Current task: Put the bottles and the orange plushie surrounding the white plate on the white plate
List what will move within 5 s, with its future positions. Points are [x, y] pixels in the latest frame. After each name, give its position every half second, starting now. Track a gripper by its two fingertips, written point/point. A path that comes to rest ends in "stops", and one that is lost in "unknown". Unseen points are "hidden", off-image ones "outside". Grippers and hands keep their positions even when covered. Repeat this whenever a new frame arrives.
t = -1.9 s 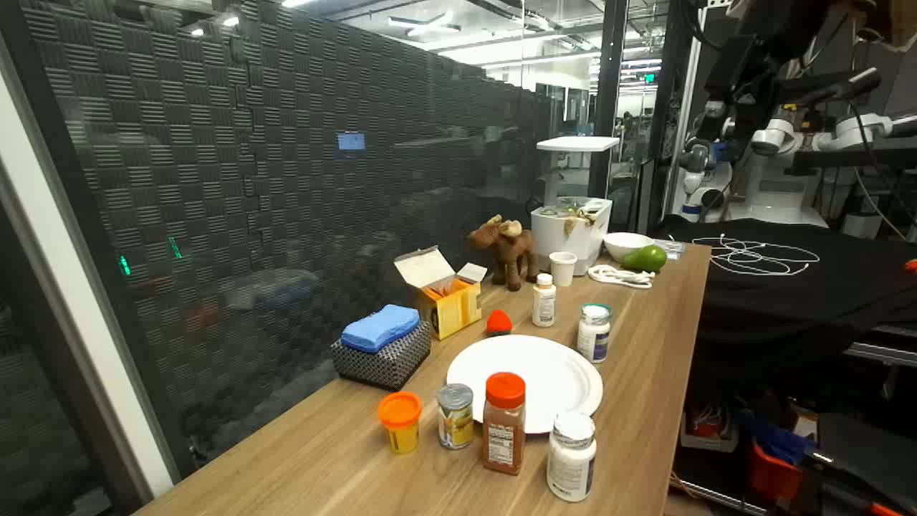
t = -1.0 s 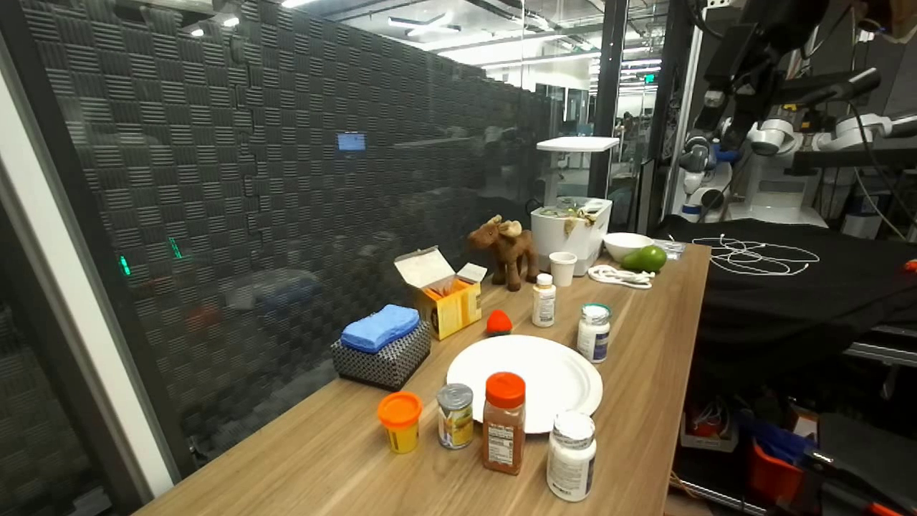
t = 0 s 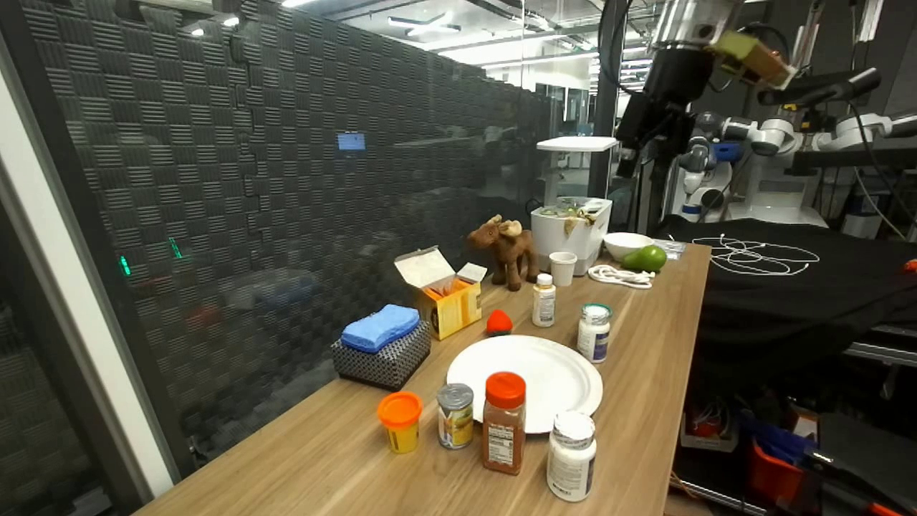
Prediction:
small white bottle with yellow label: [545, 301] [545, 301] [545, 301] [545, 301] [545, 301] [545, 301] [545, 301] [541, 291] [528, 266] [519, 283] [515, 310]
gripper: [657, 182]/[628, 179] [584, 209]/[551, 212] [563, 240]/[530, 244] [557, 263]/[524, 269] [559, 269]/[527, 276] [565, 274]/[533, 282] [559, 282]/[537, 289] [551, 282]/[542, 286] [538, 246]/[527, 249] [525, 256]/[515, 261] [521, 291]/[512, 297]

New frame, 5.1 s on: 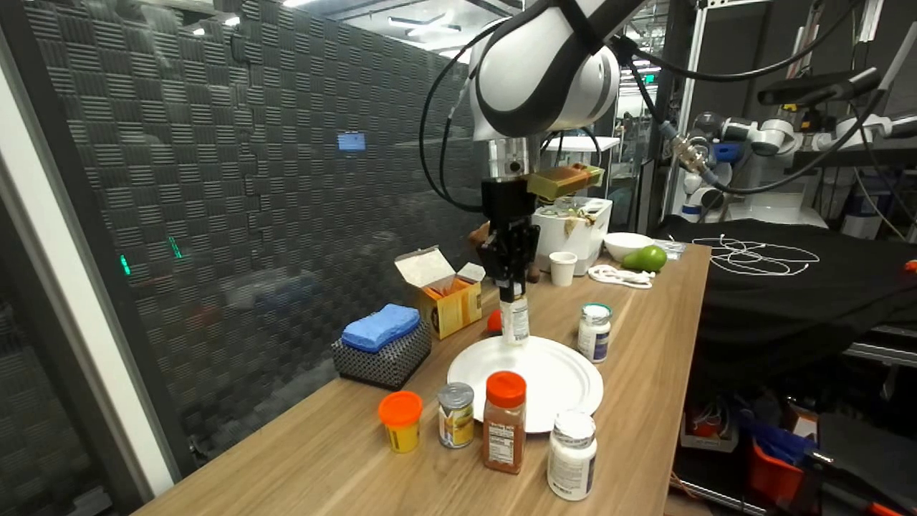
small white bottle with yellow label: [514, 314] [505, 330] [496, 345] stops
gripper: [519, 294]/[510, 300] [503, 313]/[493, 319] [503, 324]/[493, 331] [506, 299]/[481, 316] [535, 244]/[502, 256] [548, 230]/[515, 240] [569, 249]/[531, 260] [606, 279]/[565, 293] [620, 303]/[578, 318] [609, 314]/[583, 322] [604, 310]/[583, 316]

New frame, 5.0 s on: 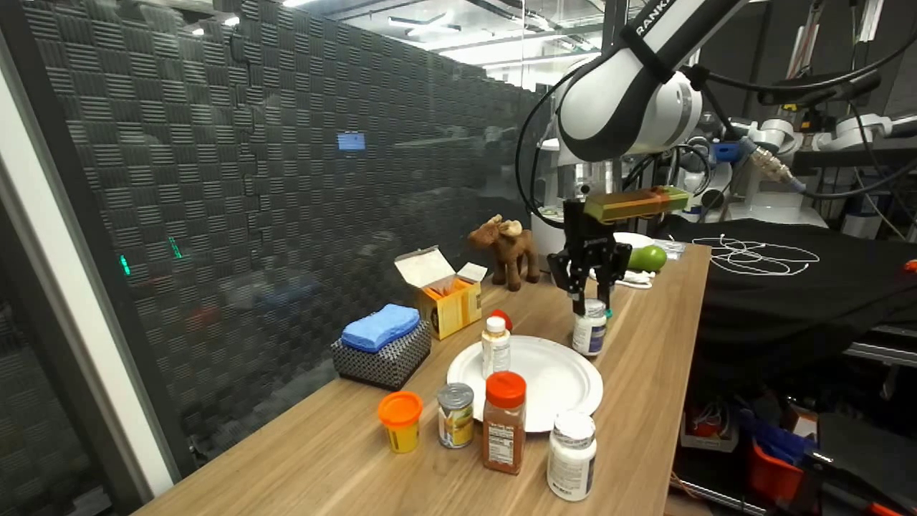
white bottle with blue label: [589, 328] [561, 310] [528, 324] [512, 335] stops
white paper plate: [524, 381] [524, 381] [527, 380] [541, 371] stops
gripper: [604, 310]/[583, 316] [576, 282]/[555, 287] [541, 306]/[521, 311] [522, 316]/[502, 322] [523, 315]/[497, 324] [537, 286]/[494, 300] [577, 281]/[533, 289] [613, 300]/[569, 306] [620, 305]/[574, 310] [607, 313]/[582, 314] [601, 301]/[575, 302]

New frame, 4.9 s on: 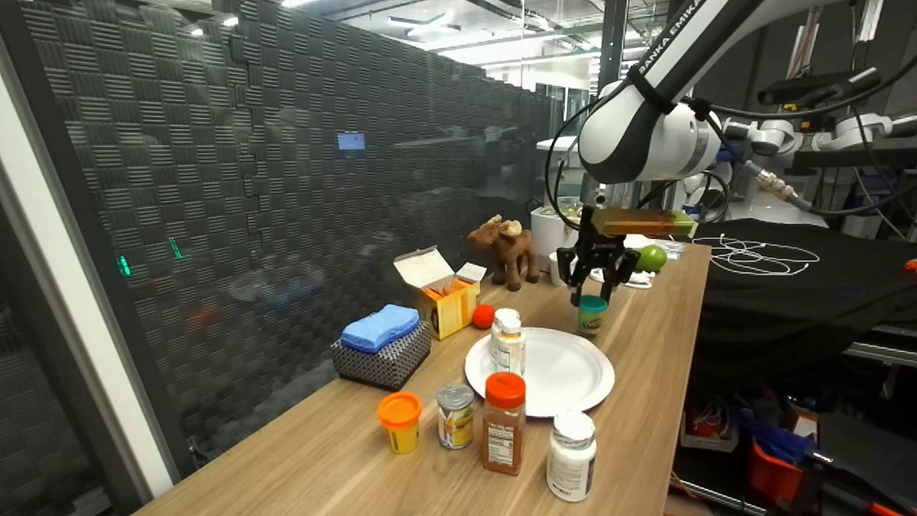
green tub with teal lid: [592, 312] [554, 315] [531, 319] [529, 325] [527, 331] stops
gripper: [603, 305]/[578, 307] [568, 296]/[543, 299] [535, 314]/[510, 317] [535, 321]/[510, 324] [547, 317]/[504, 323] [544, 283]/[502, 286] [530, 277]/[489, 281] [516, 297]/[478, 304] [510, 310]/[473, 318] [499, 315]/[474, 321] [498, 309]/[479, 314]

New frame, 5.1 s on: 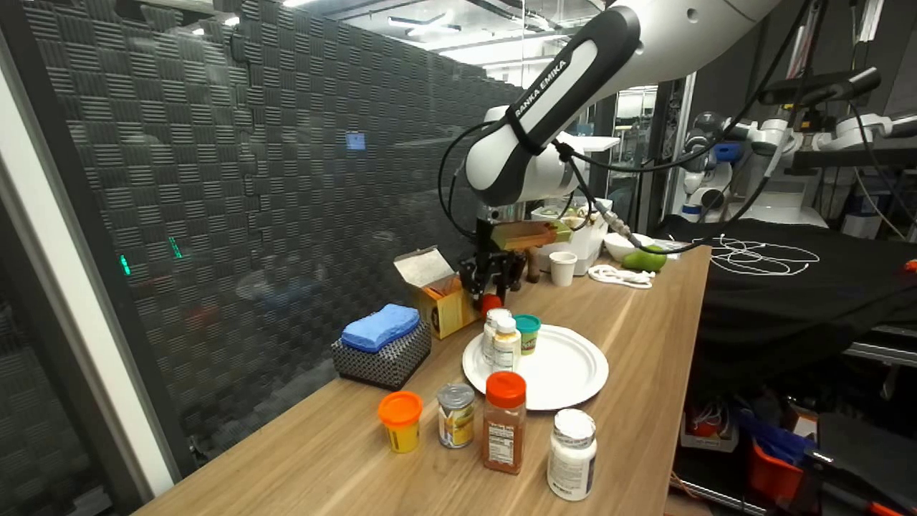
orange-red strawberry plushie: [491, 305] [520, 289] [553, 302] [564, 320] [561, 341] [566, 344] [560, 344] [554, 340] stops
gripper: [500, 306]/[480, 311] [530, 289]/[510, 293] [565, 303]/[544, 307] [574, 318]/[553, 323] [572, 342]/[552, 350] [578, 345]/[559, 353] [576, 335]/[549, 346] [592, 306]/[554, 317] [617, 286]/[576, 302] [614, 298]/[580, 327] [602, 340]/[583, 387]

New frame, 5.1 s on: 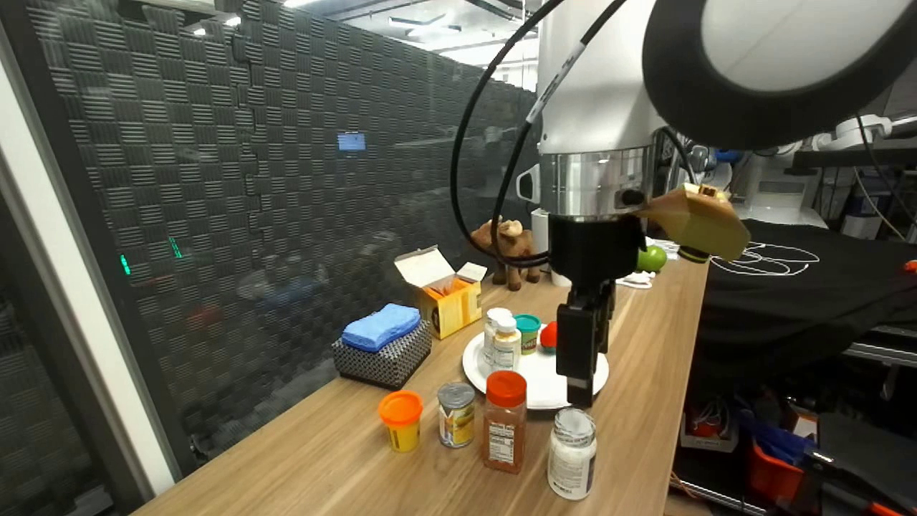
large white supplement bottle: [572, 456] [572, 456] [572, 456] [570, 446] [566, 429] [566, 362] [568, 346] [571, 346] [569, 347] [565, 341] [562, 338]
gripper: [595, 351]/[580, 400] [573, 379]/[563, 431] [577, 395]/[570, 447] [578, 414]/[574, 442] [576, 402]/[570, 426] [575, 332]/[563, 349] [591, 305]/[576, 318] [587, 321]/[571, 333] [581, 327]/[565, 338] [577, 322]/[560, 333] [581, 319]/[560, 333]

